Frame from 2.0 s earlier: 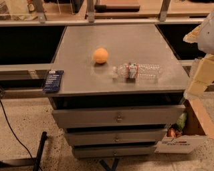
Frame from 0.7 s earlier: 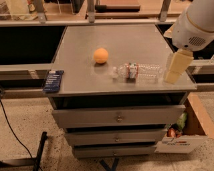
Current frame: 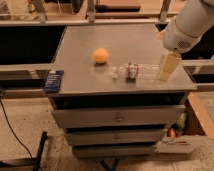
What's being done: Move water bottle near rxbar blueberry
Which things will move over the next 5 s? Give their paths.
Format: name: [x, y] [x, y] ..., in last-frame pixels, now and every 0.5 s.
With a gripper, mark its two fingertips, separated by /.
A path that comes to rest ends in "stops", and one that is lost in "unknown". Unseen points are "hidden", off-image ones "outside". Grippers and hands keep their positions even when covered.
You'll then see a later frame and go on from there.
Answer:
clear plastic water bottle: [138, 71] [138, 71] [138, 71] [138, 71] [138, 71] [138, 72] [138, 73] [138, 73] [141, 70] [142, 62] [139, 53]
robot gripper: [160, 80]/[155, 39] [155, 83]/[149, 45] [151, 88]/[144, 51] [147, 91]/[142, 56] [143, 90]/[140, 60] [141, 86]/[140, 64] [141, 83]/[140, 65] [141, 83]/[140, 65] [143, 80]/[143, 62] [145, 73]/[144, 54] [142, 64]/[142, 45]

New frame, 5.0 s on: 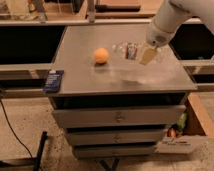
clear plastic water bottle: [139, 53] [128, 46] [116, 42] [105, 40] [95, 39] [88, 40] [83, 41] [82, 42] [79, 43] [76, 44] [72, 45]
robot gripper: [142, 64]/[142, 45] [131, 57]/[131, 39] [120, 53]/[120, 35] [109, 51]/[110, 33] [99, 50]/[100, 32] [93, 51]/[93, 33] [90, 52]/[89, 33] [89, 53]/[88, 34] [87, 54]/[84, 35] [84, 54]/[81, 36] [81, 55]/[77, 37]

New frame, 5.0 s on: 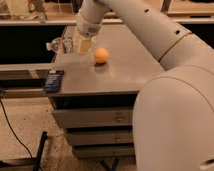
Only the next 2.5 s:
clear plastic water bottle: [72, 45] [71, 47] [70, 50] [68, 53] [68, 54] [67, 55]
robot gripper: [81, 55]/[77, 37] [80, 56]/[75, 39] [79, 57]/[73, 42] [78, 59]/[71, 44] [77, 62]/[69, 44] [77, 63]/[68, 44]

